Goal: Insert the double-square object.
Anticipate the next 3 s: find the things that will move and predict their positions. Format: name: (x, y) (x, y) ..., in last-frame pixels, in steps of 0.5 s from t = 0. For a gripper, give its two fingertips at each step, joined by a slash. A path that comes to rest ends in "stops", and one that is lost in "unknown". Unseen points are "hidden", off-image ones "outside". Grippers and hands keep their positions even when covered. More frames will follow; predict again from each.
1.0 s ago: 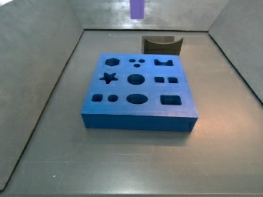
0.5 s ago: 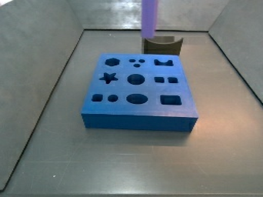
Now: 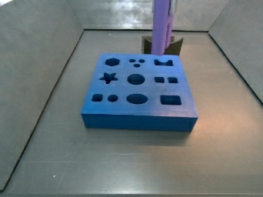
purple double-square peg: (163, 25) (162, 37) (167, 51) (166, 58) (172, 63) (171, 63) (168, 62)
robot gripper: (172, 14)/(157, 11) (169, 33)/(156, 28) (171, 48)/(162, 42) (168, 57)/(164, 50) (174, 63)/(171, 55) (173, 63)/(170, 55) (170, 63)/(168, 55)

